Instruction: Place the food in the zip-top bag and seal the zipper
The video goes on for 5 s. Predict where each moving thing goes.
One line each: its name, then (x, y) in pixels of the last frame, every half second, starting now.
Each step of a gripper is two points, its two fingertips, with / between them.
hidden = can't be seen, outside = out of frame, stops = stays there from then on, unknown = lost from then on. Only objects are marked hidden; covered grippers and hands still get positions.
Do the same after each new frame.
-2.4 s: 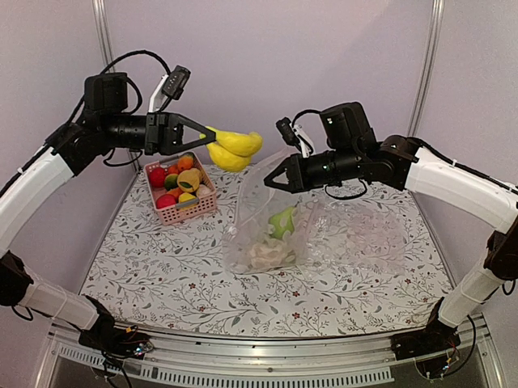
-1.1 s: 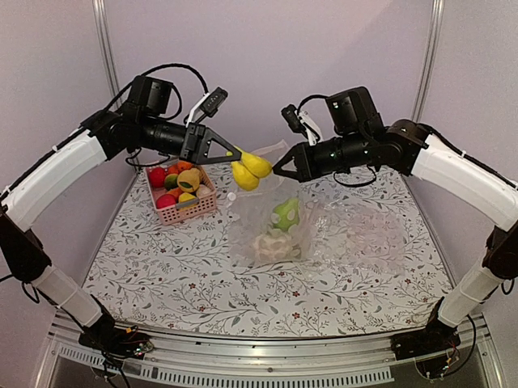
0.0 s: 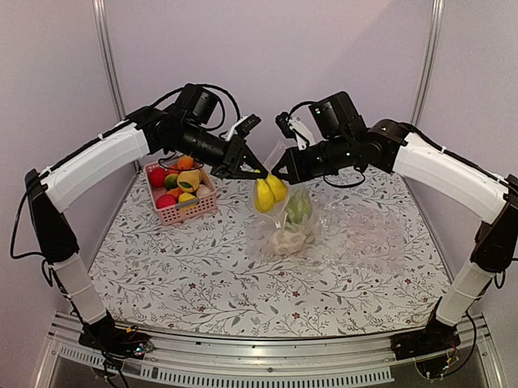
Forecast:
clear zip-top bag: (282, 215) (254, 202) (258, 208) (261, 211) (263, 211) (263, 211) (264, 211) (265, 210) (264, 212) (260, 209) (250, 222)
yellow banana bunch: (269, 192) (252, 177) (259, 183) (266, 193) (269, 199) (269, 199) (270, 200) (271, 201) (271, 202) (264, 203) (253, 224)
green pear: (298, 209) (268, 206) (273, 214) (278, 219) (280, 221) (281, 221) (282, 221) (282, 221) (282, 223) (276, 220) (264, 237)
white cauliflower: (289, 239) (249, 227) (255, 236) (258, 240) (258, 241) (259, 241) (260, 240) (260, 240) (260, 241) (253, 243) (236, 261)
robot's left gripper: (265, 176)/(266, 176) (254, 161)/(255, 161) (256, 178)/(261, 179) (236, 168)/(257, 172) (221, 210)/(241, 215) (235, 213)/(243, 215) (239, 210)/(239, 210) (238, 208)/(239, 208) (237, 207)/(238, 208) (239, 181)/(240, 181) (241, 178)/(241, 179)
robot's right gripper: (273, 174)/(273, 174) (262, 177)/(262, 177) (263, 176)/(263, 176) (267, 175)/(267, 175) (269, 174)/(269, 174) (269, 174)/(269, 174) (281, 162)/(295, 162) (298, 153)/(314, 156) (295, 159)/(302, 161) (296, 159)/(296, 159) (311, 118)/(318, 121)

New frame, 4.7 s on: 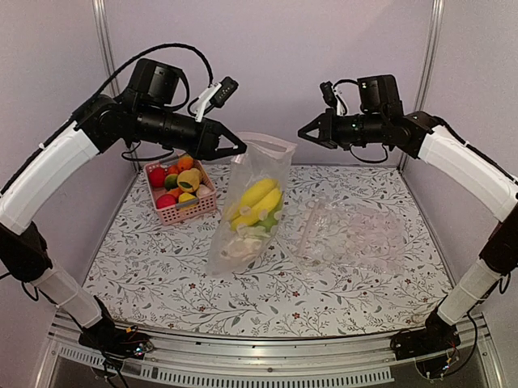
clear zip-top bag: (253, 203) (247, 239) (247, 239) (246, 241) (262, 219) (280, 217) (289, 215) stops
yellow banana bunch: (256, 203) (250, 243) (250, 243) (249, 243) (268, 227) (291, 225) (300, 224) (299, 224) stops
green pear: (268, 217) (261, 254) (261, 255) (259, 256) (281, 239) (303, 239) (311, 236) (309, 234) (308, 233) stops
white cauliflower: (244, 245) (229, 275) (229, 276) (229, 276) (252, 260) (279, 257) (289, 256) stops
robot's left gripper: (244, 149)/(244, 149) (239, 202)/(239, 203) (238, 202)/(239, 203) (236, 203)/(237, 203) (228, 190)/(228, 191) (229, 196)/(230, 197) (224, 194)/(236, 209) (174, 149)/(196, 148) (170, 179)/(193, 171) (169, 185)/(191, 176) (177, 184)/(194, 176)
robot's right gripper: (301, 133)/(301, 133) (303, 144)/(318, 148) (290, 185)/(308, 188) (292, 202)/(298, 202) (301, 158)/(301, 158) (316, 156)/(316, 156) (314, 162)/(314, 162) (309, 162)/(309, 162) (303, 162)/(303, 162) (301, 161)/(301, 161) (298, 163)/(298, 163)

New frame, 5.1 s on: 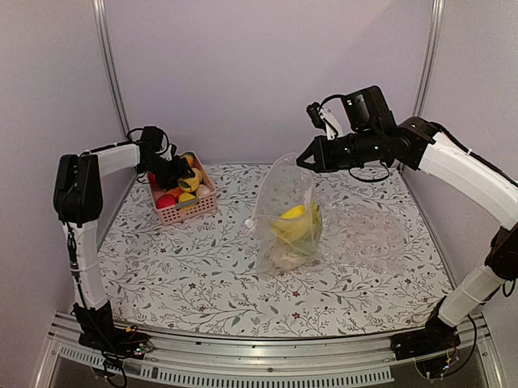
yellow-orange peach: (189, 181) (188, 178) (166, 133) (236, 141) (290, 174) (281, 192) (281, 214) (295, 232) (300, 232) stops
robot's left gripper: (179, 183)/(194, 175) (179, 181)/(192, 175) (156, 135)/(171, 131) (227, 130)/(239, 137) (284, 166)/(297, 183) (269, 183)/(282, 201) (262, 204)/(274, 226) (263, 198)/(278, 227) (226, 181)/(249, 205) (251, 214)/(271, 229) (264, 230)/(274, 239)

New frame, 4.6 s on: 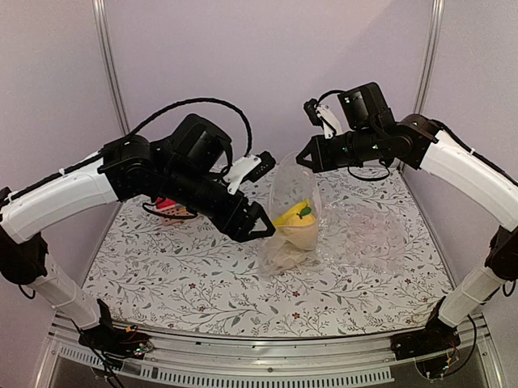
clear zip-top bag: (291, 218) (292, 218) (293, 208) (292, 201) (290, 201) (293, 196) (290, 210) stops
yellow banana bunch: (293, 219) (293, 218) (298, 211) (304, 206) (302, 205) (302, 198) (298, 217) stops
yellow-orange peach: (301, 230) (301, 230) (299, 223) (296, 218) (294, 220) (295, 212) (294, 234) stops
green pear: hidden hidden hidden (321, 214) (319, 212) (320, 205) (317, 226) stops
white cauliflower: (289, 255) (289, 255) (293, 245) (298, 235) (296, 235) (292, 233) (292, 255) stops
robot's left gripper: (254, 217)/(273, 233) (266, 232)/(272, 237) (256, 209)/(257, 210) (245, 213)/(246, 213) (240, 203)/(241, 204) (243, 191)/(244, 192) (237, 190)/(250, 200) (191, 150)/(212, 151) (164, 182)/(186, 178) (159, 193)/(173, 191) (159, 198)/(174, 197)
robot's right gripper: (298, 160)/(298, 160) (299, 160)/(299, 160) (309, 135)/(309, 135) (302, 164)/(302, 164) (302, 155)/(302, 155) (322, 141)/(322, 141) (312, 159)/(312, 159) stops

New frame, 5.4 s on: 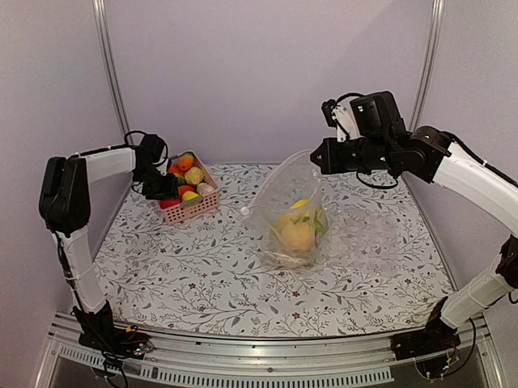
red apple: (169, 202) (170, 202) (170, 202) (169, 203) (166, 197) (165, 180) (174, 158) (228, 159) (275, 170) (283, 183) (287, 197)
robot's left gripper: (163, 198)/(179, 197) (162, 197)/(178, 197) (162, 197)/(181, 197) (162, 198)/(178, 200) (160, 197)/(173, 198) (152, 179)/(166, 179) (160, 153)/(174, 153) (220, 151)/(231, 155) (270, 153)/(281, 160) (272, 170)/(286, 179) (283, 183)/(297, 194)

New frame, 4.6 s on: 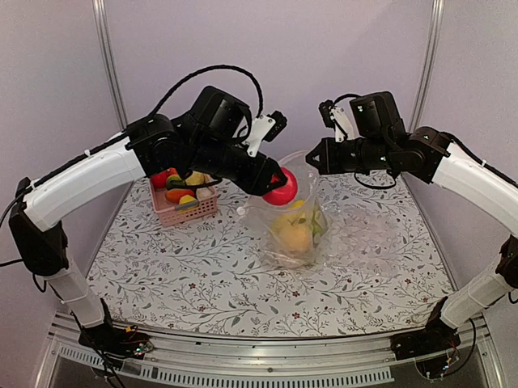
red apple: (279, 187) (290, 201) (285, 205) (281, 208) (278, 210) stops
small yellow fruit: (188, 203) (188, 203) (188, 203) (188, 203) (188, 203) (188, 203) (188, 203) (187, 203) (184, 203) (178, 199) (172, 194)
robot's left gripper: (269, 172)/(284, 181) (281, 188)/(296, 199) (272, 185)/(294, 203) (271, 178)/(294, 198) (210, 127)/(231, 134) (175, 163)/(198, 161) (175, 186)/(191, 184) (181, 195)/(196, 192) (171, 201)/(187, 199) (175, 203)/(187, 202) (174, 199)/(185, 198)

